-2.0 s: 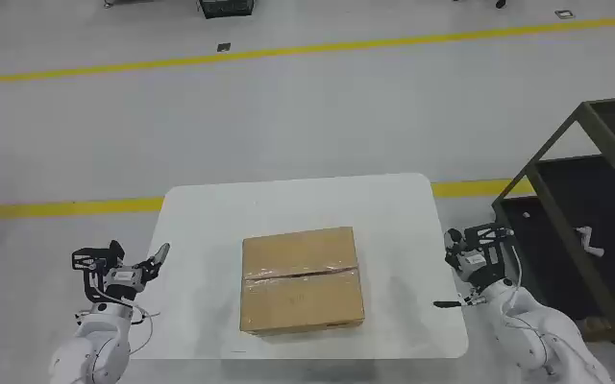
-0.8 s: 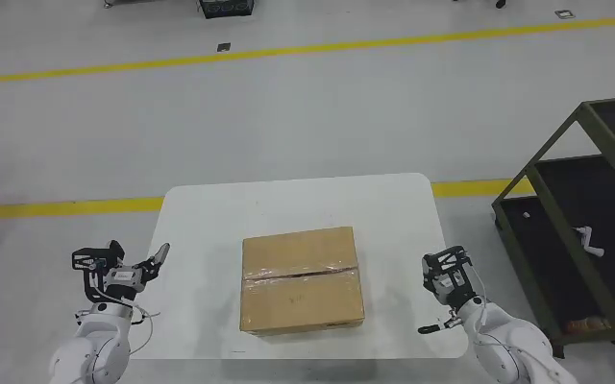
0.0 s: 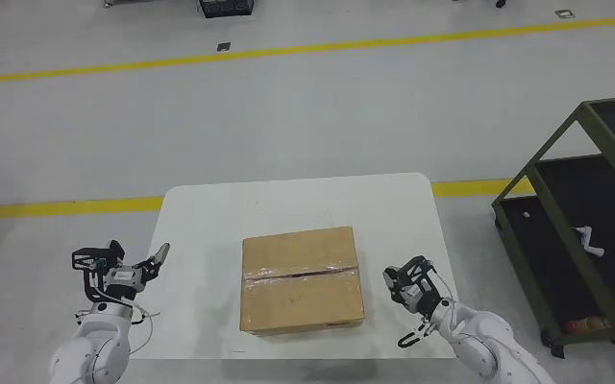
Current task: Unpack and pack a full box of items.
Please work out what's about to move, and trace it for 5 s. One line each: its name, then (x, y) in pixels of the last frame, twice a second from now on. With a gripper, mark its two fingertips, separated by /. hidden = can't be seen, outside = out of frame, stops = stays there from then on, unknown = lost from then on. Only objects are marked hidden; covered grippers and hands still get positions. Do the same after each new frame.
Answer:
brown cardboard box: (302, 281) (301, 281) (280, 284) stops
clear packing tape strip: (300, 275) (300, 275) (278, 279) stops
robot's left gripper: (111, 245)/(170, 247) (111, 245)/(170, 247) (111, 245)/(170, 247) (111, 245)/(170, 246) (160, 234)/(214, 248) (207, 235)/(257, 259) (234, 242)/(280, 271) (295, 259)/(336, 300) (300, 257)/(340, 297) (303, 252)/(342, 292) (304, 249)/(344, 286)
robot's right gripper: (382, 275)/(382, 274) (357, 279)/(358, 279) (336, 284)/(336, 284) (377, 256)/(377, 256) (411, 252)/(411, 252) (429, 248)/(429, 248) (426, 246)/(426, 246) (431, 243)/(431, 243) (427, 248)/(427, 248) (422, 248)/(422, 248) (422, 249)/(422, 248)

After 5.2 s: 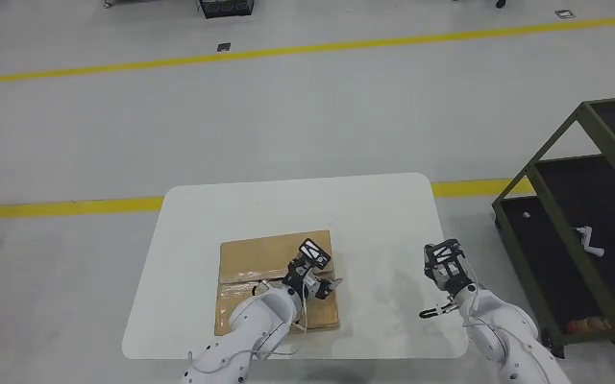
clear packing tape strip: (275, 279) (275, 279) (275, 279) (274, 279) (270, 279) (262, 277) (252, 273) (252, 272) (257, 273) stops
robot's left gripper: (302, 247)/(343, 283) (297, 246)/(338, 280) (302, 251)/(333, 278) (311, 258)/(327, 272) (311, 262)/(312, 262) (281, 248)/(282, 249) (232, 240)/(232, 240) (240, 256)/(276, 268) (241, 253)/(289, 272) (244, 255)/(291, 270) (251, 253)/(295, 269)
robot's right gripper: (423, 249)/(423, 249) (420, 251)/(421, 251) (420, 253)/(421, 253) (419, 255)/(419, 255) (418, 256)/(418, 255) (400, 252)/(401, 252) (383, 255)/(383, 255) (386, 256)/(387, 256) stops

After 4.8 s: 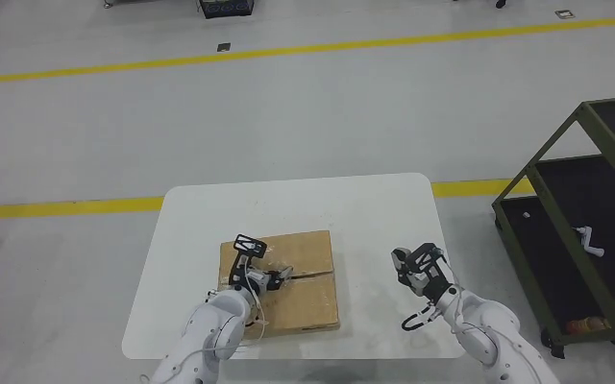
clear packing tape strip: (259, 274) (261, 274) (265, 276) (269, 278) (272, 280) stops
robot's left gripper: (247, 254)/(293, 270) (267, 255)/(288, 263) (280, 260)/(281, 260) (297, 266)/(297, 266) (312, 274)/(321, 282) (293, 259)/(335, 300) (295, 252)/(335, 290) (299, 254)/(326, 278) (313, 264)/(313, 264) (299, 255)/(305, 259) (280, 250)/(324, 287)
robot's right gripper: (390, 254)/(390, 254) (390, 254)/(390, 253) (388, 254)/(389, 254) (388, 254)/(388, 254) (388, 252)/(389, 252) (391, 254)/(392, 254) (402, 256)/(402, 256) (400, 257)/(400, 257) (399, 257)/(400, 257) (394, 258)/(394, 258) (394, 257)/(394, 257)

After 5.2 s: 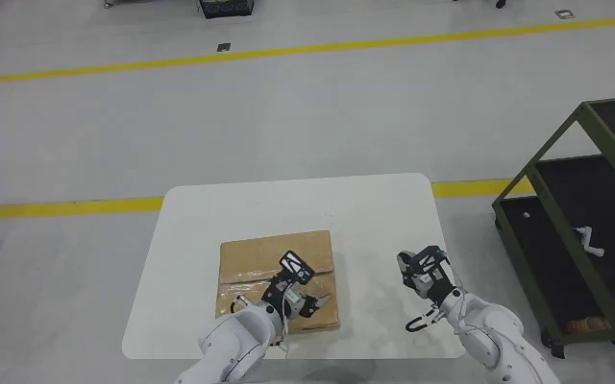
clear packing tape strip: (273, 280) (273, 280) (273, 280) (273, 280) (273, 280) (273, 280) (271, 280) (256, 270) (230, 259) (225, 264) (227, 273)
robot's left gripper: (288, 260)/(331, 299) (297, 256)/(324, 289) (300, 256)/(326, 296) (296, 255)/(319, 286) (300, 257)/(317, 279) (303, 259)/(319, 281) (311, 268)/(311, 269) (293, 250)/(294, 251) (245, 224)/(247, 225) (172, 217)/(181, 220) (169, 230)/(180, 233)

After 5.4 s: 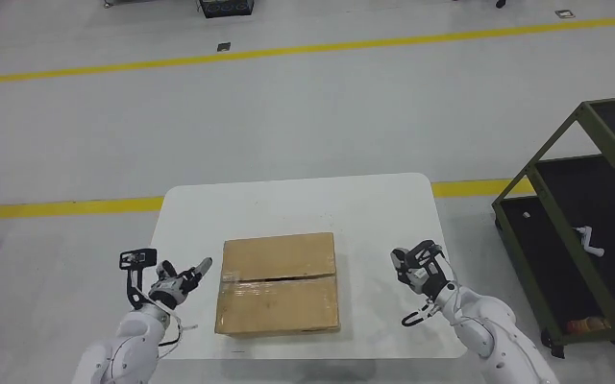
brown cardboard box: (279, 285) (279, 285) (279, 285) (279, 285) (286, 283) (297, 281) (308, 280) (316, 278) stops
clear packing tape strip: (229, 280) (227, 282) (227, 282) (227, 282) (235, 281) (245, 280) (255, 279) (263, 278) stops
robot's left gripper: (166, 268)/(211, 261) (187, 284)/(220, 263) (186, 289)/(219, 268) (192, 298)/(193, 297) (224, 294)/(225, 294) (254, 289)/(256, 288) (217, 285)/(260, 284) (223, 292)/(245, 264) (243, 292)/(250, 256) (247, 284)/(248, 258) (252, 284)/(252, 258)
robot's right gripper: (389, 255)/(390, 255) (393, 257)/(393, 256) (398, 257)/(398, 257) (399, 257)/(400, 257) (400, 256)/(400, 256) (402, 251)/(402, 251) (397, 250)/(397, 250) stops

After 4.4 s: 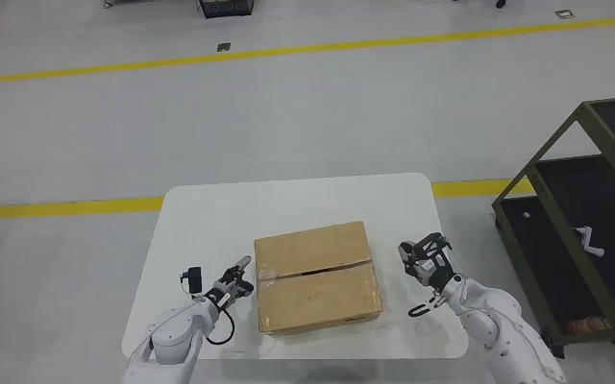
clear packing tape strip: (263, 278) (263, 278) (263, 277) (255, 278) (246, 278) (242, 278) (238, 278) (242, 275) (245, 271) stops
robot's left gripper: (247, 287)/(248, 255) (251, 284)/(251, 258) (255, 271)/(255, 268) (243, 266)/(243, 265) (232, 266)/(233, 265) (225, 265)/(226, 262) (212, 264)/(212, 260) (197, 279)/(201, 250) (191, 285)/(204, 251) (238, 262)/(276, 260) (279, 250)/(323, 289)
robot's right gripper: (397, 248)/(397, 248) (397, 249)/(398, 248) (397, 248)/(397, 247) (396, 248)/(396, 248) (386, 247)/(386, 247) (363, 260)/(364, 259) (358, 261)/(359, 260) (358, 260)/(358, 260) (366, 252)/(366, 251) (411, 238)/(411, 238) (416, 242)/(416, 242)

